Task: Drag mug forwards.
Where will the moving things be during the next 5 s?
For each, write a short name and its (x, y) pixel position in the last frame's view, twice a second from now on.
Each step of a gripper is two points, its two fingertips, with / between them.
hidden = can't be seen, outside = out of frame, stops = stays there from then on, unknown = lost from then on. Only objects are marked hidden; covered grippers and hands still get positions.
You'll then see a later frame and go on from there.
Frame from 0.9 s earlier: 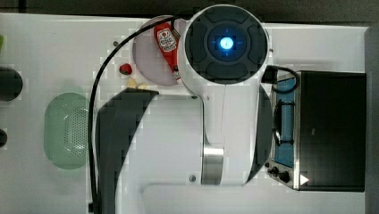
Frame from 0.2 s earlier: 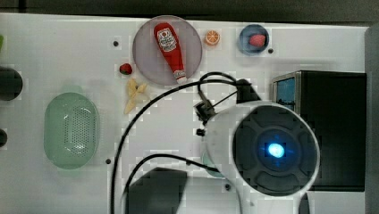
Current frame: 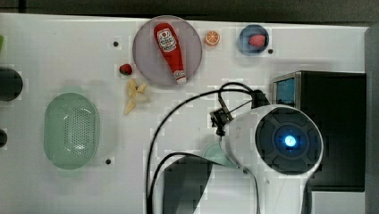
green mug: (220, 160) hidden hidden hidden hidden hidden hidden hidden hidden hidden (224, 65)
gripper: (238, 156)/(220, 124) (224, 168)/(217, 140) (224, 156)/(222, 132) (225, 153)/(225, 135) (222, 145)/(222, 136) (222, 123)/(222, 114) (224, 107)/(224, 100) (225, 86)/(224, 79) (225, 74)/(224, 66) (220, 61)/(219, 53) (218, 54)/(217, 40)

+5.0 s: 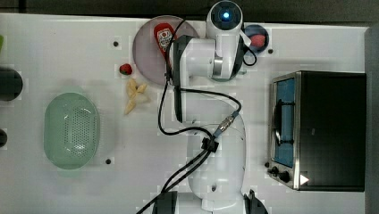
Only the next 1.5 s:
gripper: (219, 53)/(217, 41) (218, 61)/(215, 38) (221, 57)/(214, 29) (238, 75)/(225, 38)

